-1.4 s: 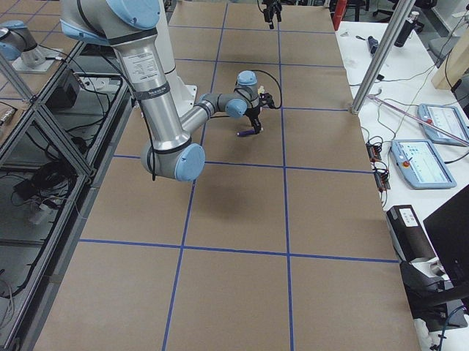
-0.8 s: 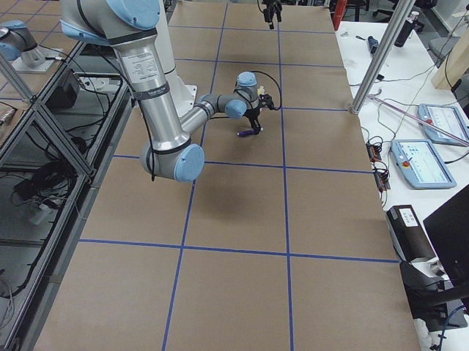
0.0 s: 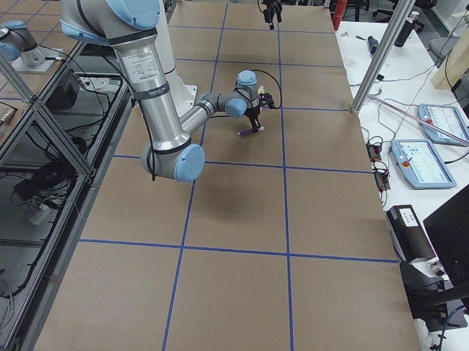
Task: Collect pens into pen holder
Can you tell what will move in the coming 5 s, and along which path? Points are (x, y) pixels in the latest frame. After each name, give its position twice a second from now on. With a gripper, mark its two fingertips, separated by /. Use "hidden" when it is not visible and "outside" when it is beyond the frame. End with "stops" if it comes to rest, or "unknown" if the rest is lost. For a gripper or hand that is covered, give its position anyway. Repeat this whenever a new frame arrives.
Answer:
purple pen: (251, 132) (257, 116) (260, 107) (262, 98) (264, 89) (262, 92) (258, 97) (256, 100) stops
robot's left gripper: (279, 24)/(272, 31) (279, 26)/(272, 33) (280, 28)/(273, 35) (279, 29)/(273, 36) (279, 29)/(273, 36) (279, 30)/(273, 37) (279, 30)/(273, 38) (279, 31)/(274, 38) (275, 31)/(272, 38) (268, 28)/(266, 35) (267, 5)/(264, 13)
robot's right gripper: (255, 129)/(256, 132) (262, 116)/(263, 118) (279, 90)/(278, 92) (274, 80)/(273, 83) (269, 85)/(269, 87) (269, 84)/(269, 88) (267, 74)/(266, 87) (276, 82)/(276, 96) (286, 90)/(287, 103) (296, 105)/(301, 120) (303, 135)/(313, 152)

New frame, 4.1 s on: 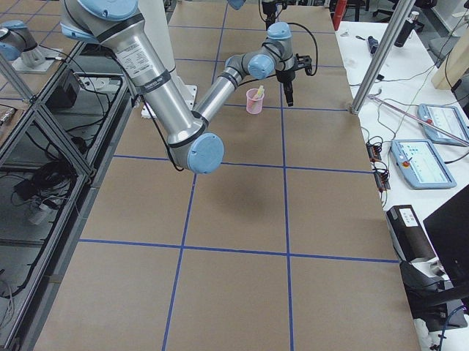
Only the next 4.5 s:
robot's left gripper: (273, 31)/(271, 39) (267, 24)/(265, 32) outside/(264, 8) outside outside stops
robot's right gripper: (288, 91)/(290, 105) (297, 110)/(303, 126) (304, 143)/(313, 160) (290, 188)/(300, 209) (272, 211)/(280, 234) (267, 219)/(273, 243) (267, 222)/(274, 247) (262, 226)/(268, 251) stops

